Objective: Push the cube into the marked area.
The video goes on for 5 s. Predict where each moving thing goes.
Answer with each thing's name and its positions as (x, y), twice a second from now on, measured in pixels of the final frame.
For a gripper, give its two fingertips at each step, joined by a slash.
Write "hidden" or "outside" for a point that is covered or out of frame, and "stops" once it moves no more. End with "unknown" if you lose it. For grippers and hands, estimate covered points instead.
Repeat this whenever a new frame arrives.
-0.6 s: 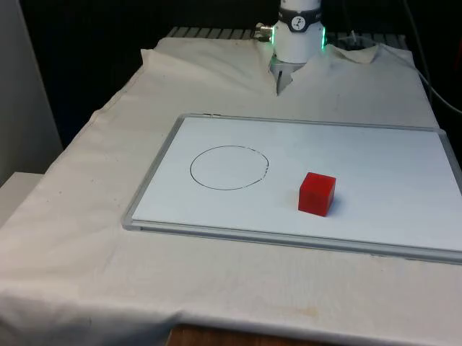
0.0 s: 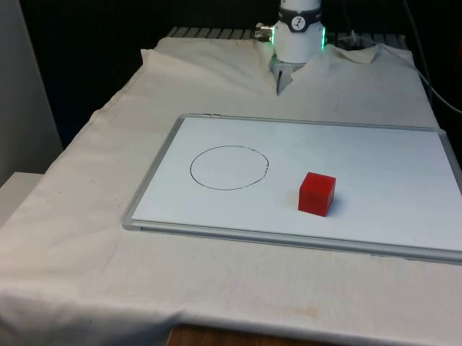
red cube: (317, 194) (317, 194) (317, 194) (317, 194) (317, 194) (317, 194) (317, 194) (317, 194) (317, 194) (298, 187) (283, 181)
black robot gripper: outside outside outside (373, 65)/(379, 65) (389, 111)/(395, 111) (382, 146)/(387, 146) (374, 181)/(379, 181) (359, 204)/(364, 204) (333, 205)/(337, 206) (308, 203)/(313, 203) (287, 199)/(291, 200)

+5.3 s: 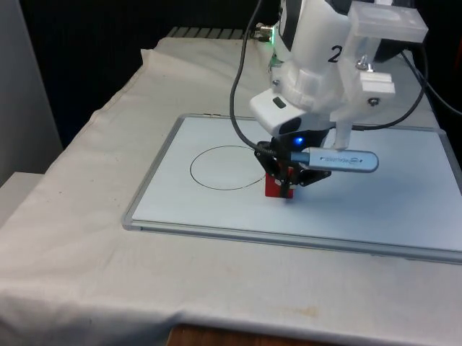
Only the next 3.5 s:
red cube: (279, 178) (279, 174) (266, 168) (253, 161) (245, 156) (241, 154) stops
black robot gripper: (282, 197)/(287, 197) (289, 198)/(293, 200) (277, 187)/(281, 188) (266, 176)/(269, 177) (259, 166)/(263, 167) (262, 161)/(266, 163) (277, 163)/(282, 165) (287, 165)/(292, 167)

